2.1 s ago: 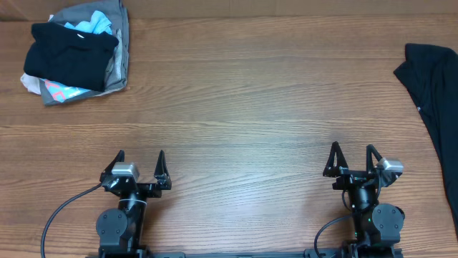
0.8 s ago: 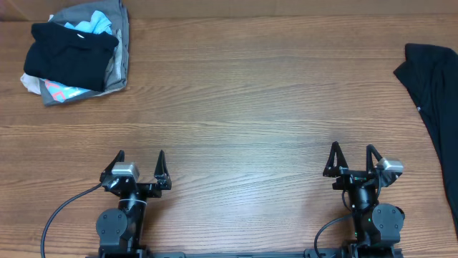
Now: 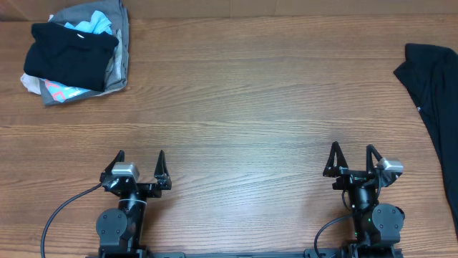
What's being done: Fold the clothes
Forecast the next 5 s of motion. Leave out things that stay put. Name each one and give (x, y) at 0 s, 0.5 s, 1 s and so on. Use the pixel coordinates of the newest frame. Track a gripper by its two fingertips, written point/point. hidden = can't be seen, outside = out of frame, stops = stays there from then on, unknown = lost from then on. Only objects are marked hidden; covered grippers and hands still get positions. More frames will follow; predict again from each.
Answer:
robot's right gripper: (334, 144)/(368, 147) (318, 150)/(343, 147) (309, 169)/(321, 149) (342, 88)/(375, 92) (386, 46)/(423, 61) (414, 76)/(451, 84) (414, 91)/(445, 101) (419, 95)/(437, 102) (422, 97)/(433, 101) (428, 99)/(428, 99) (418, 100)/(431, 104)

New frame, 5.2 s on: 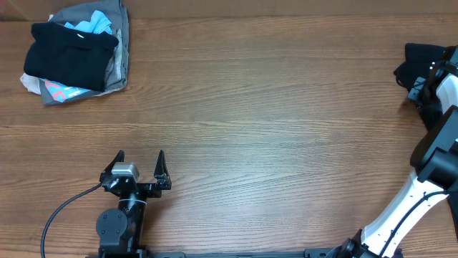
black t-shirt: (441, 105) (441, 105) (441, 105) (441, 105) (438, 107) (432, 113) (343, 95) (276, 88) (240, 98) (233, 100) (233, 100)
robot's right gripper: (421, 101)/(428, 103) (425, 101)/(425, 101) (415, 96)/(419, 98) (420, 98)/(433, 104) (424, 100)/(424, 100) (374, 75)/(374, 75) (267, 72)/(267, 72) (178, 124)/(179, 123) (206, 92)/(228, 87) (292, 107)/(328, 117) (332, 117)/(358, 137)

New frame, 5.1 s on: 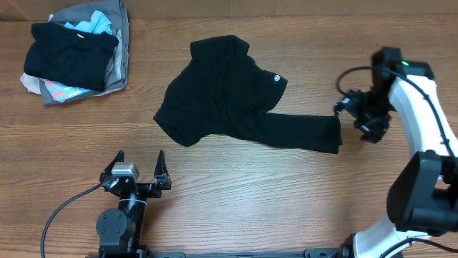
black t-shirt: (233, 100) (233, 100) (233, 100) (233, 100) (241, 100) (252, 100) (259, 100) stops
robot's right gripper: (338, 120)/(361, 139) (329, 134)/(345, 149) (328, 135)/(340, 146) (334, 138)/(338, 142) (346, 124)/(346, 124) (362, 72)/(362, 73) (368, 72)/(391, 96) (358, 99)/(378, 117) (351, 111)/(366, 124) (350, 116)/(359, 124) (354, 121)/(355, 122)

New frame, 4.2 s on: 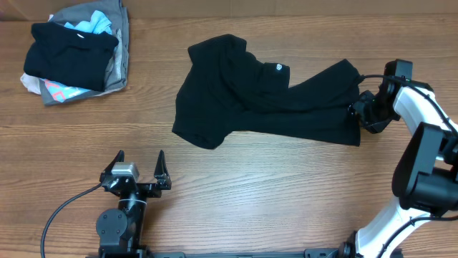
black t-shirt: (259, 100) (259, 100) (259, 100) (259, 98) (263, 103) (268, 108) stops
robot's left gripper: (123, 152)/(160, 151) (123, 152)/(160, 151) (123, 152)/(160, 151) (123, 152)/(160, 151) (123, 152)/(160, 151) (123, 152)/(160, 151) (123, 152)/(160, 151) (123, 152)/(160, 151) (122, 152)/(159, 151) (142, 140)/(178, 152) (164, 105)/(193, 111)
robot's right gripper: (349, 113)/(362, 125) (353, 118)/(356, 121) (357, 121)/(357, 121) (364, 129)/(364, 129) (351, 157)/(351, 157) (355, 179)/(356, 181) (349, 157)/(364, 190) (342, 151)/(355, 185) (342, 149)/(355, 183) (341, 147)/(354, 181) (338, 145)/(353, 177)

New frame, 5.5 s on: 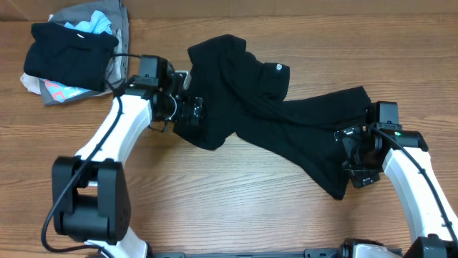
black t-shirt: (268, 110) (268, 110) (268, 110) (266, 112) (256, 120) (241, 130) (237, 136) stops
robot's left gripper: (174, 112)/(203, 113) (161, 122)/(190, 119) (167, 125)/(195, 122) (180, 127)/(180, 127) (152, 140)/(152, 140) (141, 159)/(141, 159) (127, 172)/(139, 167) (133, 151)/(166, 140) (180, 118)/(210, 113) (211, 87)/(236, 86) (230, 64)/(262, 68)
robot's right gripper: (338, 143)/(352, 176) (338, 143)/(352, 176) (338, 143)/(352, 176) (338, 143)/(352, 175) (328, 138)/(346, 169) (326, 137)/(344, 167) (325, 136)/(343, 166) (323, 136)/(341, 165) (322, 136)/(340, 165) stops

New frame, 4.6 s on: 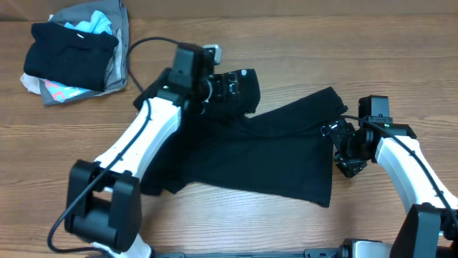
black t-shirt: (235, 138) (235, 138) (235, 138) (235, 138) (235, 138) (232, 133) (227, 127) (221, 125) stops
robot's left gripper: (213, 84)/(241, 84) (232, 62)/(263, 66) (233, 77)/(261, 81) (231, 74)/(254, 78) (238, 75)/(256, 81) (220, 64)/(223, 65) (144, 58)/(156, 56) (124, 39)/(156, 38) (101, 36)/(142, 19) (94, 55)/(141, 35) (92, 169)/(138, 149)
robot's right gripper: (320, 135)/(338, 164) (320, 135)/(337, 164) (320, 134)/(337, 163) (320, 134)/(337, 163) (320, 134)/(337, 163) (320, 134)/(337, 163) (320, 133)/(337, 162) (306, 128)/(326, 155) (307, 139)/(329, 166) (313, 157)/(336, 185) (309, 169)/(333, 198)

